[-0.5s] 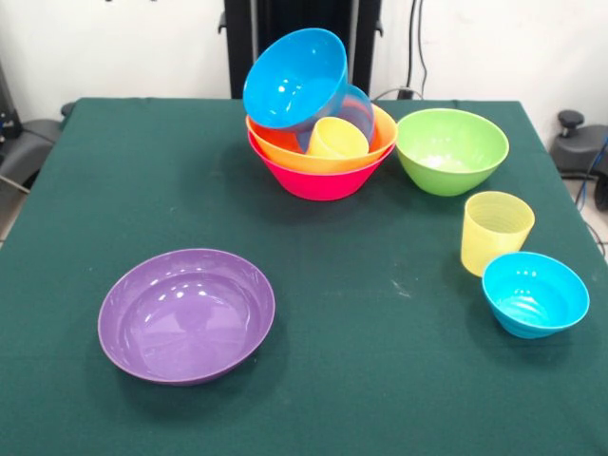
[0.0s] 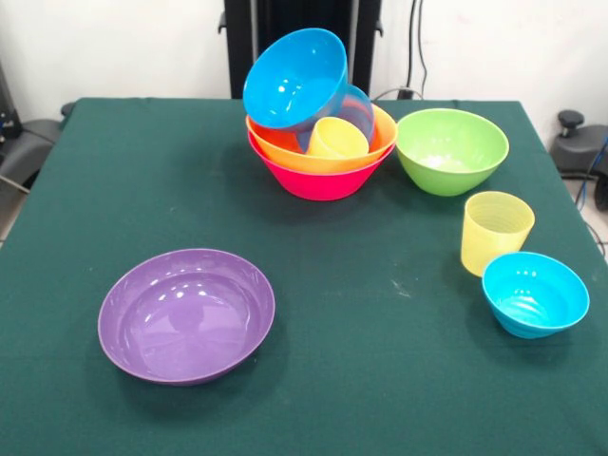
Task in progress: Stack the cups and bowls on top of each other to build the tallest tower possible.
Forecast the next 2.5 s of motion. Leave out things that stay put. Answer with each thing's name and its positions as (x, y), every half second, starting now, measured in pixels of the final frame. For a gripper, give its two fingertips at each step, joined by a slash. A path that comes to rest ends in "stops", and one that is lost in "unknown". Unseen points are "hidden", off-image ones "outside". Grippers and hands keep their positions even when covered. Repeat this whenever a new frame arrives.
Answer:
gripper: outside outside outside outside (76, 31)/(38, 34) (89, 63)/(52, 66)

